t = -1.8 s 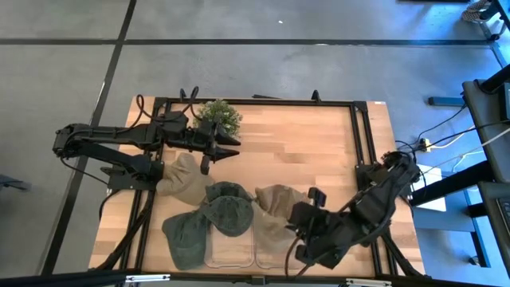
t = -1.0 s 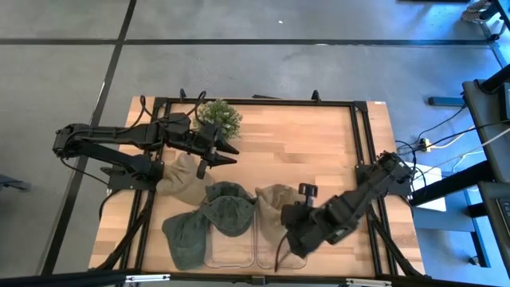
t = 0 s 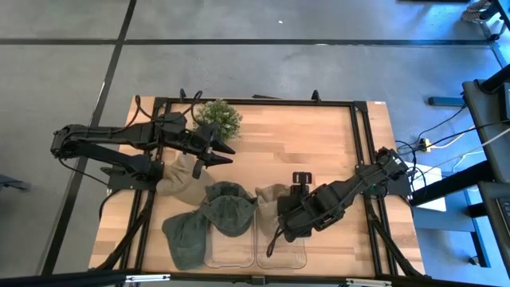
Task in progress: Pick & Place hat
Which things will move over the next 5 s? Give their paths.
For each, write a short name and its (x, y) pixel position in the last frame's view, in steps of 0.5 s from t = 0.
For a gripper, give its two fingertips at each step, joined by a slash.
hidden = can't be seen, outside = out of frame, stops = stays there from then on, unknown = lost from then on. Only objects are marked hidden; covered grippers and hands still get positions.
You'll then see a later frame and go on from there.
beige baseball cap: (185, 180) (185, 180) (185, 180) (185, 180) (185, 180) (185, 180) (185, 181) (186, 181) (185, 177) (184, 160) (196, 143)
robot's left gripper: (235, 154)/(233, 161) (218, 159)/(217, 165) (191, 168)/(196, 171) (176, 171)/(183, 173) (185, 175)/(192, 177) (188, 177)/(194, 178) (189, 179)/(196, 180) (191, 179)/(195, 180) (191, 177)/(191, 177) (179, 161)/(179, 161) (194, 141)/(194, 141)
robot's right gripper: (291, 206)/(292, 195) (298, 186)/(299, 174) (293, 176)/(293, 167) (298, 160)/(298, 151) (296, 154)/(296, 146) (296, 155)/(296, 146) (296, 154)/(296, 146) (296, 154)/(296, 146) (296, 155)/(296, 146) (296, 154)/(296, 146) (293, 151)/(294, 142)

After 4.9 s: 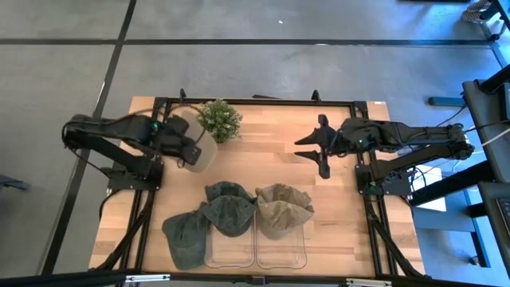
beige baseball cap: (191, 141) (215, 150) (239, 159) (262, 168) (261, 169) (259, 165) (253, 154) (250, 147) (249, 140) (249, 136) (250, 133)
robot's left gripper: (188, 144)/(188, 144) (226, 154)/(226, 154) (253, 170)/(253, 170) (256, 168)/(256, 168) (254, 171)/(254, 171) (249, 166)/(249, 166) (245, 164)/(245, 164) (249, 159)/(249, 159) (248, 151)/(248, 151) (247, 148)/(247, 148) (248, 143)/(248, 143)
robot's right gripper: (294, 153)/(295, 144) (292, 152)/(292, 144) (285, 158)/(287, 156) (274, 155)/(277, 158) (266, 148)/(264, 152) (278, 152)/(276, 153) (276, 148)/(276, 148) (275, 141)/(274, 141) (274, 141)/(272, 138) (272, 136)/(270, 134) (273, 134)/(269, 133)

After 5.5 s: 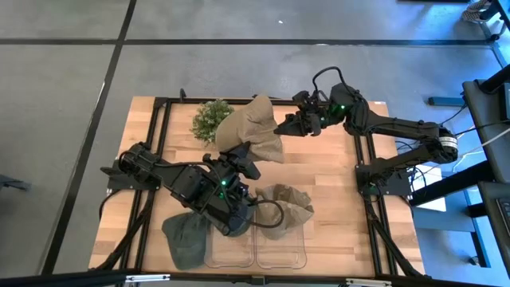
beige baseball cap: (250, 131) (252, 134) (255, 143) (277, 145) (300, 143) (288, 156) (290, 198) (287, 211) (285, 224) (283, 228) (281, 227)
robot's left gripper: (248, 143)/(248, 143) (250, 146)/(250, 146) (251, 150)/(251, 150) (235, 148)/(234, 152) (221, 139)/(221, 143) (251, 169)/(251, 173) (225, 157)/(224, 160) (219, 157)/(218, 160) (219, 160)/(218, 163) stops
robot's right gripper: (274, 132)/(271, 132) (273, 132)/(271, 132) (274, 134)/(273, 133) (281, 132)/(280, 131) (303, 136)/(302, 134) (300, 151)/(300, 148) (300, 195)/(299, 193) (289, 225)/(288, 223) (296, 238)/(295, 235) (288, 234)/(287, 232) (284, 232)/(282, 230)

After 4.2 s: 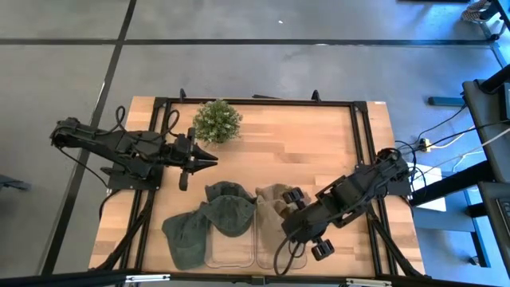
robot's left gripper: (219, 160)/(218, 163) (218, 162)/(218, 165) (217, 162)/(217, 165) (217, 163)/(217, 166) (213, 177)/(212, 180) (197, 193)/(197, 195) (194, 201)/(196, 206) (191, 206)/(194, 213) (191, 207)/(194, 215) (191, 207)/(192, 211) (189, 208)/(189, 210)
robot's right gripper: (294, 233)/(293, 231) (286, 235)/(285, 233) (283, 231)/(280, 227) (282, 218)/(275, 206) (285, 218)/(278, 205) (277, 180)/(273, 167) (276, 152)/(276, 139) (278, 148)/(278, 135) stops

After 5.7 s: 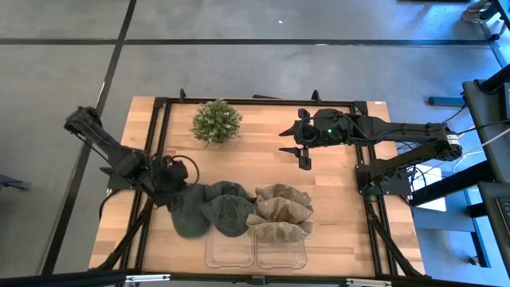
dark green baseball cap: (190, 210) (193, 176) (206, 173) (230, 180) (235, 210) (232, 229) (230, 247) (231, 242) (233, 237) (232, 237) (230, 240)
robot's left gripper: (188, 186)/(188, 188) (184, 171)/(185, 174) (198, 161)/(198, 163) (213, 165)/(213, 168) (223, 204)/(223, 207) (218, 227)/(218, 230) (212, 245)/(211, 248) (224, 240)/(224, 243) (220, 236)/(220, 239) (214, 229)/(214, 232) (219, 234)/(218, 237)

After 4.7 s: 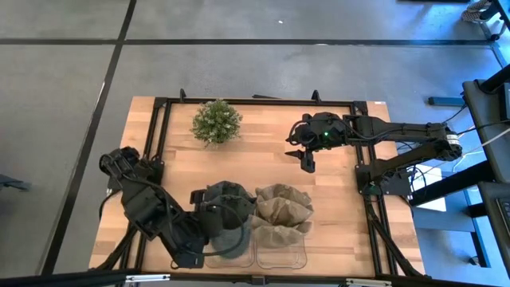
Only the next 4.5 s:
robot's left gripper: (217, 231)/(217, 234) (222, 236)/(222, 239) (230, 233)/(230, 236) (236, 226)/(236, 231) (234, 224)/(233, 230) (236, 198)/(237, 211) (254, 209)/(253, 223) (285, 215)/(281, 228) (257, 188)/(255, 200) (208, 149)/(209, 158)
robot's right gripper: (286, 154)/(286, 142) (286, 154)/(286, 142) (285, 153)/(286, 141) (285, 154)/(286, 142) (285, 154)/(286, 142) (283, 175)/(278, 162) (287, 215)/(282, 201) (288, 216)/(282, 202) (301, 216)/(294, 202) (325, 193)/(320, 180)

